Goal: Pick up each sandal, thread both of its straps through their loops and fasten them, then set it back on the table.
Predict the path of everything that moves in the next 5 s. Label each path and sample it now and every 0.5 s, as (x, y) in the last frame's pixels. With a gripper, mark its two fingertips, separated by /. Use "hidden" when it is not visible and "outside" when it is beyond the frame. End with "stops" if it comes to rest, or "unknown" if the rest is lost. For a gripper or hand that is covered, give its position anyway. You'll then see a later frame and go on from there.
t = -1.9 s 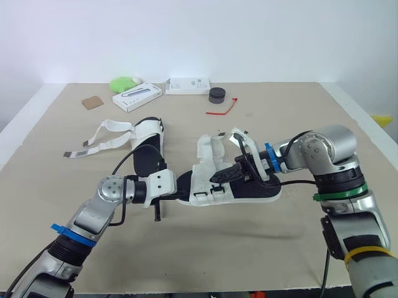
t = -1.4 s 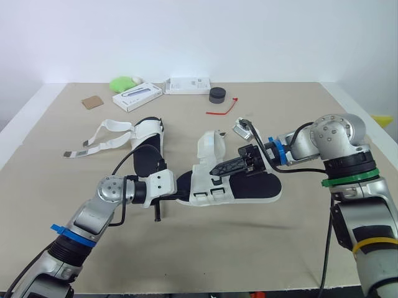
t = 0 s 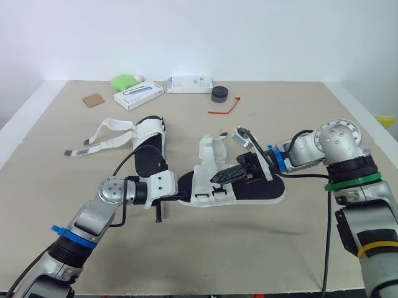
right gripper: (210, 181)/(212, 180) (211, 184)/(213, 183) (213, 189)/(215, 188) (208, 181)/(210, 180) (205, 176)/(208, 175) (208, 181)/(210, 179) (209, 183)/(211, 181) (210, 185)/(212, 183) (212, 185)/(219, 177) (227, 206)/(231, 187) (229, 219)/(233, 199)

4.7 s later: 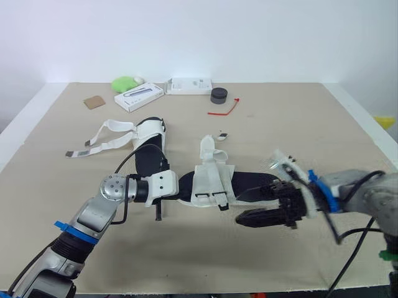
right gripper: (235, 220)/(236, 198) (225, 219)/(230, 199) (219, 206)/(221, 201) (225, 222)/(225, 220) (234, 245)/(234, 243) (240, 250)/(239, 239) (244, 245)/(240, 212) (229, 214)/(220, 192) (222, 217)/(208, 201) (223, 222)/(210, 209) (221, 220)/(217, 217)

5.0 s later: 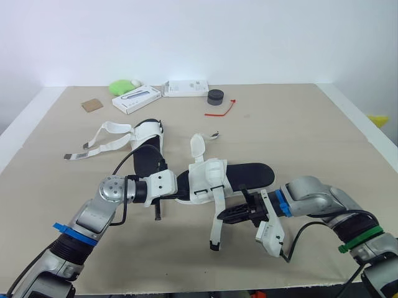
right gripper: (221, 220)/(217, 217) (213, 192)/(211, 191) (200, 160)/(202, 158) (211, 160)/(214, 158) (210, 160)/(214, 157) (212, 154)/(222, 145) (205, 143)/(214, 131) (211, 153)/(214, 151) (212, 144)/(218, 138) (214, 135)/(222, 125) (203, 137)/(205, 135)

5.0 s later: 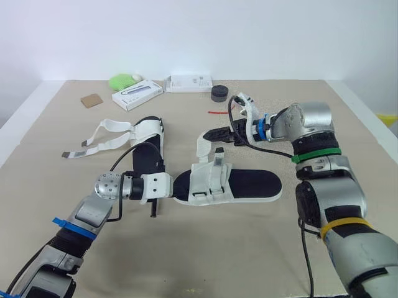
right gripper: (203, 137)/(205, 135) (190, 143)/(193, 141) (201, 135)/(203, 133) (193, 145)/(195, 143) (195, 160)/(195, 157) (202, 178)/(200, 175) (200, 178)/(197, 176) (207, 181)/(200, 174) (212, 155)/(213, 183) (214, 198)/(211, 223) (208, 209)/(200, 223)

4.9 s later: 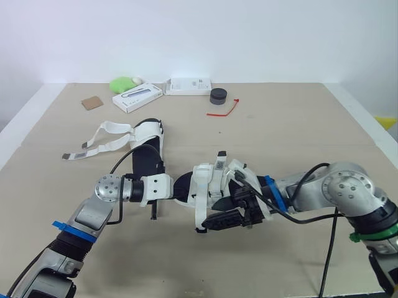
right gripper: (211, 208)/(201, 225) (199, 212)/(196, 214) (197, 189)/(195, 191) (199, 175)/(196, 176) (200, 169)/(198, 170) (200, 170)/(197, 171) (198, 170)/(195, 171) (200, 169)/(198, 171) (201, 171)/(199, 172) stops

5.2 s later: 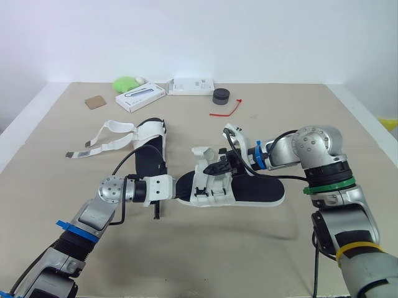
right gripper: (205, 171)/(203, 172) (207, 171)/(205, 173) (201, 169)/(199, 170) (203, 171)/(201, 173) (202, 173)/(200, 174) (199, 175)/(196, 176) (194, 179)/(191, 180) (196, 181)/(193, 182) (200, 177)/(197, 178) (198, 179)/(195, 180) (197, 182)/(195, 183)

